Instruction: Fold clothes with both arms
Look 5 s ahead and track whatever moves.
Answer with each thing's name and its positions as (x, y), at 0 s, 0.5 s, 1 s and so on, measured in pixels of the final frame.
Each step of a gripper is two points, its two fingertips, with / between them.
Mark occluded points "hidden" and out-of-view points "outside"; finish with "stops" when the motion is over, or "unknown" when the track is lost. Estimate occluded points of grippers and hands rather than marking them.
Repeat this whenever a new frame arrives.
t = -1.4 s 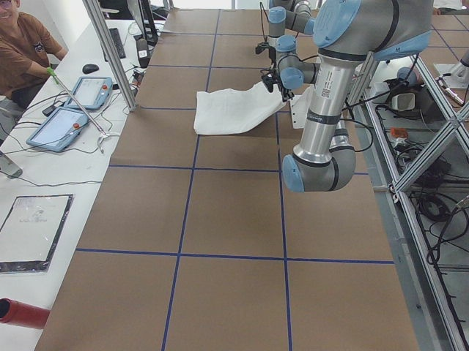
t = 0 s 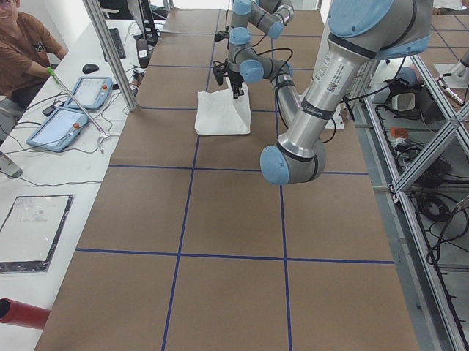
robot's left gripper: (237, 99)/(237, 98) (220, 106)/(220, 105) (209, 111)/(209, 111) (206, 115)/(206, 114) (206, 115)/(206, 115) (205, 116)/(205, 114) (196, 123)/(191, 110) (183, 140)/(184, 125) (174, 184)/(182, 166) (176, 217)/(186, 197) (187, 247)/(195, 224)
robot's right gripper: (231, 76)/(231, 75) (223, 81)/(223, 80) (215, 87)/(215, 86) (208, 89)/(208, 88) (207, 88)/(207, 88) (205, 89)/(209, 86) (201, 86)/(210, 79) (199, 66)/(204, 58) (205, 37)/(204, 29) (216, 21)/(213, 14) (224, 16)/(222, 9)

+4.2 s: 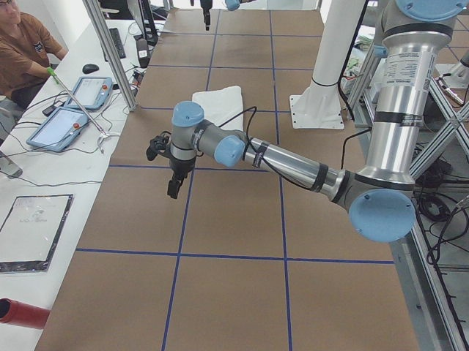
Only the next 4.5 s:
robot's left gripper: (175, 204)/(185, 185) (180, 229)/(189, 208) (192, 258)/(200, 234) (201, 263)/(209, 238) (203, 261)/(210, 236) (206, 257)/(208, 232) stops
robot's right gripper: (211, 27)/(209, 20) (218, 19)/(216, 12) (226, 12)/(226, 6) (231, 8)/(232, 3) (235, 8)/(236, 3) stops

